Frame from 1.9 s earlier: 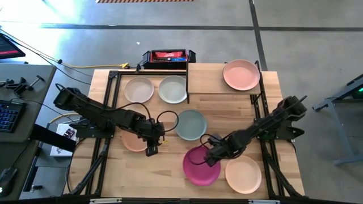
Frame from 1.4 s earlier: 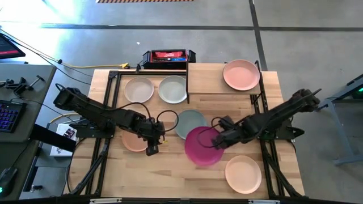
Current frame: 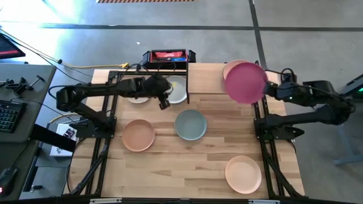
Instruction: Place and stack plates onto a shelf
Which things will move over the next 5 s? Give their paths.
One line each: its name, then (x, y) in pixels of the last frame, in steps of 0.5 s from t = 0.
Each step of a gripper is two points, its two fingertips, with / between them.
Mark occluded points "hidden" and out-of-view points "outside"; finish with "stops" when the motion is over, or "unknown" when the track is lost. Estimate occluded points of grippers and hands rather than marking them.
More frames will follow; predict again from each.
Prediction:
magenta plate: (246, 83) (259, 69) (258, 66) (254, 70) (250, 68) (246, 66) (244, 69) (242, 71) (240, 73) stops
robot's left gripper: (169, 89)/(171, 93) (168, 70)/(170, 73) (164, 63)/(166, 67) (160, 60)/(162, 64) stops
robot's right gripper: (265, 88)/(265, 88) (276, 78)/(276, 78) (272, 77)/(272, 77) (263, 84)/(263, 84) (255, 83)/(255, 83) (260, 77)/(260, 77) (256, 75)/(256, 75) (254, 76)/(254, 76) (256, 80)/(256, 80) stops

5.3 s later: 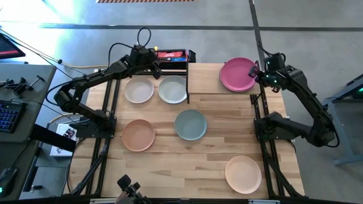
robot's right gripper: (255, 80)/(255, 80) (254, 80)/(254, 80) (254, 80)/(254, 80) (254, 80)/(254, 80) (255, 79)/(255, 79) (251, 81)/(251, 81) (251, 81)/(251, 81) (251, 79)/(254, 81) (243, 79)/(246, 81) (230, 83)/(232, 84) (223, 88)/(225, 88)

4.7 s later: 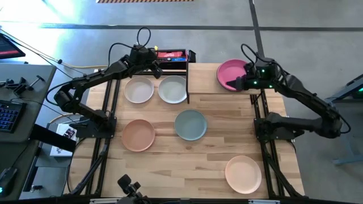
pale gray-green plate: (173, 89) (173, 89) (173, 89) (173, 89) (173, 89) (173, 89) (173, 89) (173, 90) (168, 85) (161, 75) (166, 79)
robot's left gripper: (158, 59)/(160, 62) (160, 59)/(163, 61) (161, 61)/(164, 63) (162, 73)/(165, 74) (162, 79)/(165, 80) (161, 82)/(164, 83) (160, 84)/(163, 85) (162, 85)/(163, 85) (156, 76)/(156, 76) (145, 68)/(145, 68) (149, 69)/(149, 69)
robot's right gripper: (226, 83)/(228, 83) (221, 90)/(223, 90) (212, 98)/(214, 98) (206, 95)/(208, 95) (206, 95)/(208, 95) (206, 95)/(208, 95) (206, 95)/(208, 95) (206, 95)/(208, 95) (206, 95)/(207, 95) (206, 95)/(207, 94) (202, 83)/(202, 82)

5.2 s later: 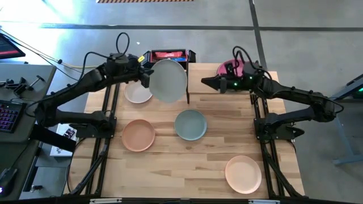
pale gray-green plate: (168, 81) (170, 78) (173, 84) (175, 87) (176, 86) (177, 85) (179, 87) (181, 86) (186, 89) (204, 82) (222, 75)
robot's left gripper: (153, 70)/(153, 70) (156, 64)/(156, 64) (163, 71)/(163, 71) (165, 72)/(165, 73) (165, 71)/(165, 71) (167, 70)/(167, 70) (167, 70)/(168, 71) (167, 69)/(169, 72) (168, 62)/(170, 65) stops
robot's right gripper: (202, 80)/(202, 79) (204, 67)/(205, 66) (197, 70)/(200, 69) (192, 76)/(195, 74) (192, 83)/(196, 82) (193, 83)/(195, 82) (195, 83)/(195, 83) (197, 83)/(197, 83) (203, 84)/(203, 84) (220, 79)/(220, 79) (242, 73)/(242, 73)

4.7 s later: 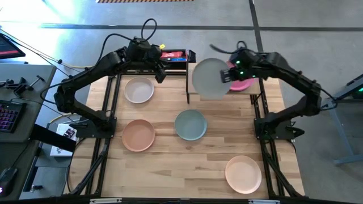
pale gray-green plate: (212, 78) (229, 73) (235, 72) (237, 71) (236, 72) (235, 73) stops
robot's left gripper: (167, 63)/(170, 66) (167, 61)/(169, 65) (167, 56)/(169, 59) (167, 56)/(169, 59) (167, 55)/(170, 58) (168, 54)/(170, 57) (168, 54)/(170, 57) (168, 54)/(170, 57) (168, 54)/(170, 57) (169, 57)/(171, 60) (171, 58)/(173, 61)
robot's right gripper: (230, 75)/(230, 75) (246, 74)/(246, 74) (252, 79)/(252, 79) (253, 77)/(253, 77) (251, 77)/(251, 77) (250, 76)/(252, 77) (250, 76)/(253, 78) (249, 80)/(252, 81) (245, 81)/(249, 82) (243, 80)/(246, 81) (220, 78)/(223, 79)

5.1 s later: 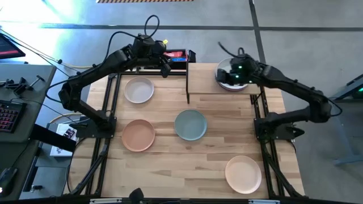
robot's left gripper: (171, 58)/(173, 61) (170, 58)/(173, 61) (170, 58)/(173, 61) (170, 58)/(172, 62) (162, 63)/(164, 66) (143, 75)/(146, 78) (143, 88)/(145, 91) (145, 97)/(148, 100) (146, 104)/(149, 107) stops
robot's right gripper: (216, 78)/(218, 79) (210, 82)/(213, 82) (217, 85)/(220, 85) (220, 85)/(223, 86) (224, 83)/(227, 83) (215, 90)/(218, 90) (210, 110)/(213, 110) (208, 121)/(211, 120) (209, 124)/(212, 122) (206, 122)/(209, 121) (203, 123)/(206, 122)

